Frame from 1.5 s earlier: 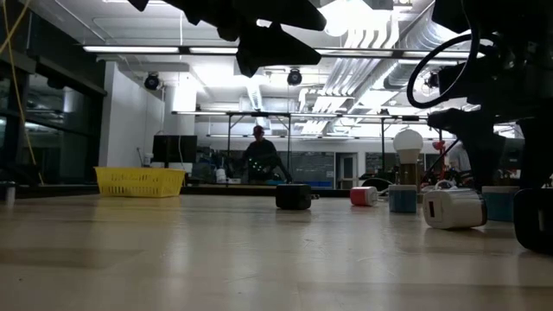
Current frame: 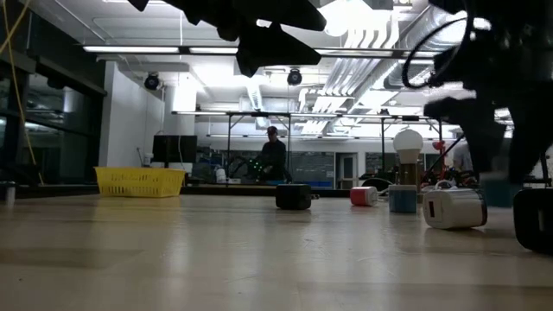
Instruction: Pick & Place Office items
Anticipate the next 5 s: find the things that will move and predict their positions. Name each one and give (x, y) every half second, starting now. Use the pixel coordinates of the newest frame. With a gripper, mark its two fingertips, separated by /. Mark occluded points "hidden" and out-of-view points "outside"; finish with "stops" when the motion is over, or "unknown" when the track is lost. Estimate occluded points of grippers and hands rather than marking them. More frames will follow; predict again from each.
robot's right gripper: (506, 181)/(480, 179) (525, 99)/(496, 107) outside outside outside outside outside outside outside outside outside

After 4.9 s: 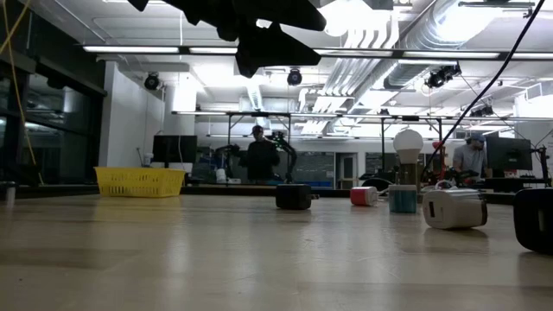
robot's left gripper: (318, 58)/(324, 26) (318, 58)/(324, 26) (317, 59)/(324, 26) (277, 56)/(281, 32) (224, 76)/(236, 69) (186, 85)/(194, 78) (167, 96)/(174, 91) (156, 99)/(161, 94) (149, 105)/(152, 101) (149, 105)/(152, 102) (150, 100)/(153, 95)
robot's right gripper: outside outside outside outside outside outside/(414, 7) outside/(386, 4) (332, 6)/(326, 26) (279, 43)/(278, 60) (262, 92)/(265, 103) (265, 101)/(269, 110)

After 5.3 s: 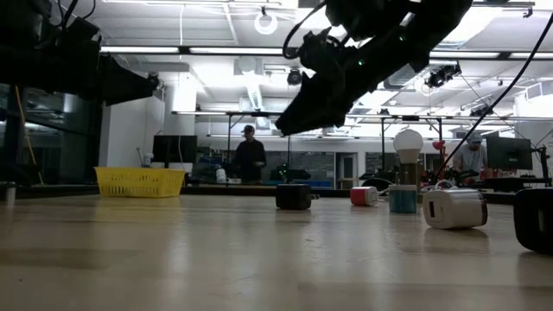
robot's right gripper: (277, 124)/(282, 130) (283, 133)/(289, 138) (285, 140)/(294, 144) (276, 145)/(287, 146) (281, 158)/(295, 160) (284, 162)/(297, 163) (283, 179)/(297, 179) (281, 176)/(294, 176) (287, 179)/(301, 178) (283, 180)/(304, 180) (288, 196)/(307, 194)

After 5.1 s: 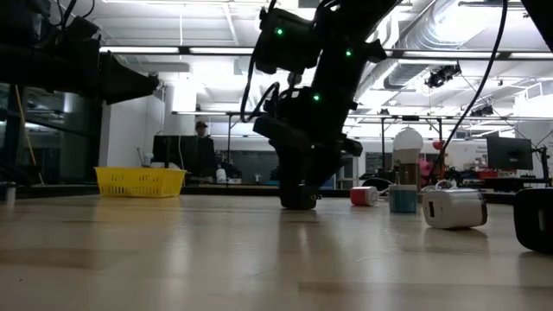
black cube charger: (299, 197) (299, 197) (299, 197) (300, 194) (303, 158) (337, 104) (424, 61) (533, 33) hidden hidden hidden
robot's right gripper: (286, 195)/(305, 194) (288, 195)/(303, 193) (289, 194)/(302, 193) (289, 194)/(301, 193) (290, 151)/(300, 152) (325, 95)/(331, 99) (415, 65)/(414, 70) outside outside outside outside

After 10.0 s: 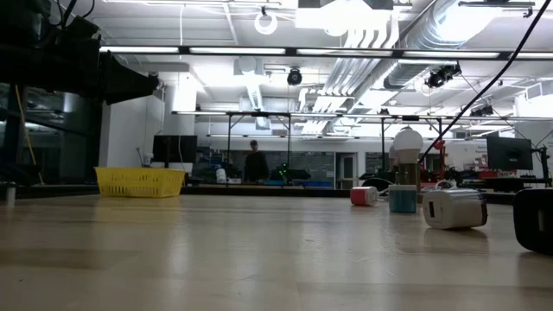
rounded black USB charger: (537, 220) (537, 220) (537, 220) (537, 220) (537, 220) (540, 220) (547, 214) stops
robot's right gripper: outside outside outside/(531, 62) outside/(490, 114) outside/(491, 169) outside/(516, 199) outside/(516, 226) outside/(529, 232) outside/(526, 229) outside outside

